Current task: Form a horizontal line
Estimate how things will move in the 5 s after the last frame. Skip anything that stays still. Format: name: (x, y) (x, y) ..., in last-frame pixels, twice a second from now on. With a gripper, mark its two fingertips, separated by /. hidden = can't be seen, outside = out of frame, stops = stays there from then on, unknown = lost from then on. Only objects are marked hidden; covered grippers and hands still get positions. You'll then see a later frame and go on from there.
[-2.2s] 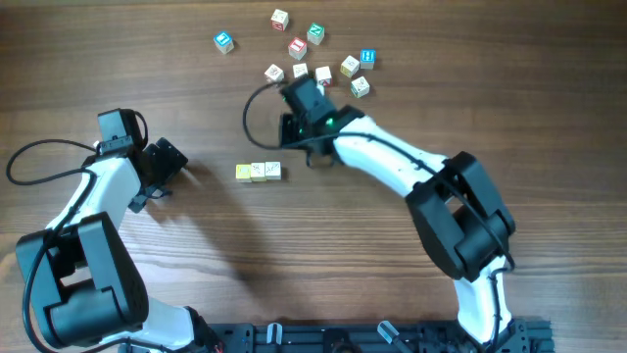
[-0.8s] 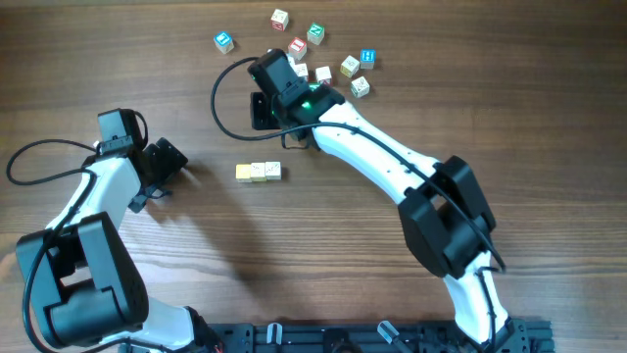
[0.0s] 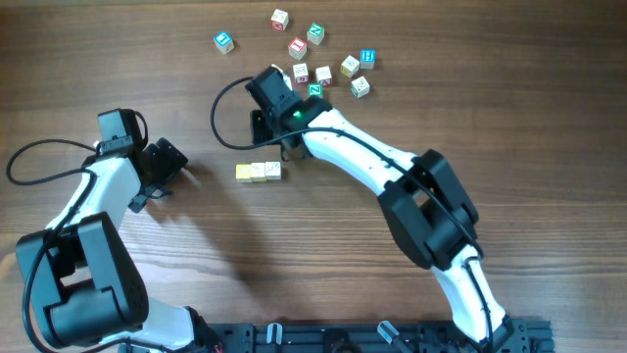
robot's right gripper: (266, 128)/(266, 128) (267, 146)/(267, 146) (271, 150)/(271, 150) (272, 155)/(273, 155) (272, 156)/(272, 156) (272, 157)/(272, 157) (277, 150)/(278, 150) outside (306, 12)/(335, 10) (317, 68)/(338, 66) (321, 70)/(333, 68)

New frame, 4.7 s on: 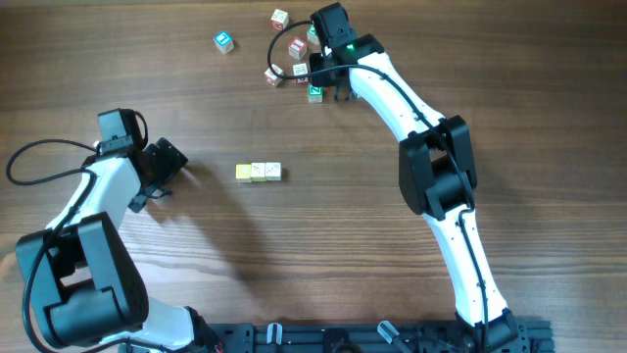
white block with red letter A: hidden hidden (327, 130) (304, 170) (300, 175) (298, 175) (296, 173) (294, 172) (291, 172) stops
robot's right gripper: (320, 71)/(334, 69) (325, 39)/(338, 38) (314, 132)/(327, 132) (296, 164)/(308, 163) (296, 163)/(310, 163) (308, 148)/(326, 149) (312, 178)/(312, 178) (308, 165)/(310, 165) (300, 167)/(300, 167) (303, 175)/(303, 175) (298, 172)/(298, 172)

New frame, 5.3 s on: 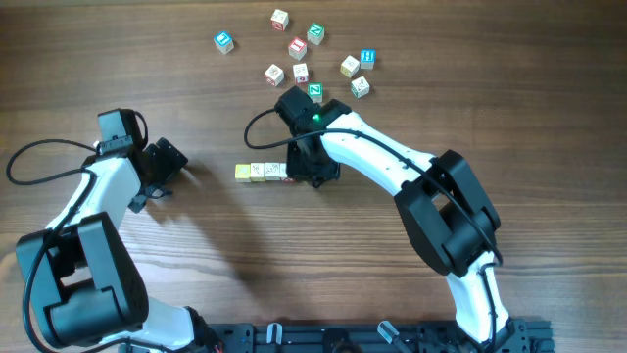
block with green letter Z: (315, 93) (315, 93) (315, 93) hidden hidden (315, 93) (315, 93) (315, 93) (322, 92) (334, 91) (332, 152)
robot's right gripper: (306, 177)/(307, 177) (290, 186)/(291, 186) (300, 197)/(304, 197) (331, 166)/(340, 167) (336, 157)/(347, 158) (336, 157)/(347, 158) (297, 10)/(300, 10) (301, 81)/(326, 80) (307, 89)/(323, 89) (321, 79)/(333, 79) (326, 145)/(337, 145)

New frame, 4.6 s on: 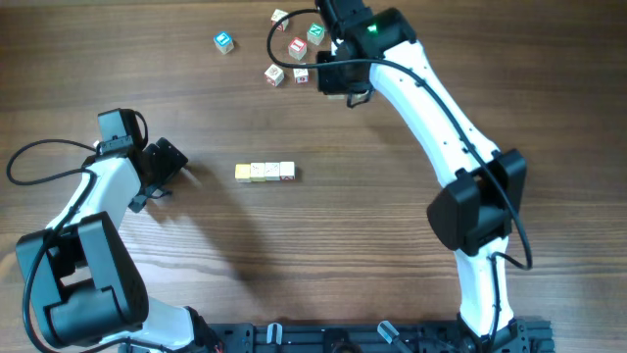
block with green letter Z: (336, 90) (329, 155) (312, 170) (311, 171) (311, 171) (307, 171) (302, 170) stops
robot's right gripper: (330, 85)/(342, 85) (321, 153)/(333, 153) (304, 164)/(321, 163) (318, 145)/(338, 146) (339, 156)/(361, 156) (333, 162)/(340, 162) (312, 167)/(319, 167) (320, 153)/(328, 153) (306, 138)/(315, 138) (376, 118)/(418, 128) (409, 52)/(450, 66)

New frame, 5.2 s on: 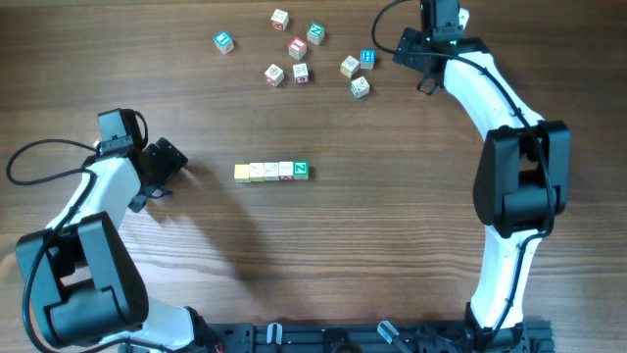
robot's left gripper: (144, 194)/(176, 162) (144, 194)/(176, 162) (117, 165)/(151, 129) (100, 170)/(137, 131) (131, 194)/(169, 167) (114, 170)/(155, 150) (114, 171)/(156, 158) (130, 173)/(171, 160) (140, 188)/(180, 173) (149, 197)/(187, 179) (142, 197)/(188, 181)

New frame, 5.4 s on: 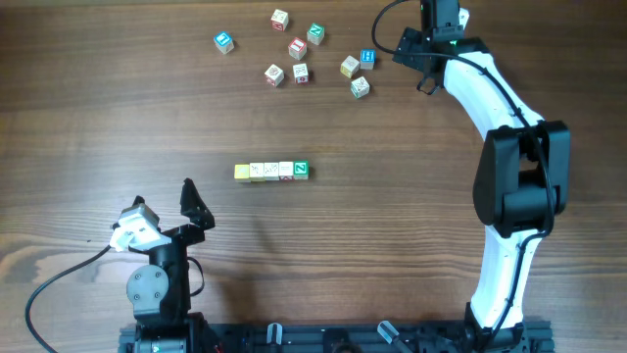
robot's right gripper: (409, 47)/(450, 61) (408, 47)/(449, 61) (303, 20)/(357, 23) outside (374, 98)/(438, 98) (355, 87)/(413, 87) (405, 152)/(458, 156) (408, 160)/(454, 158) (412, 164)/(454, 159) (432, 172)/(472, 160) (425, 177)/(466, 169)

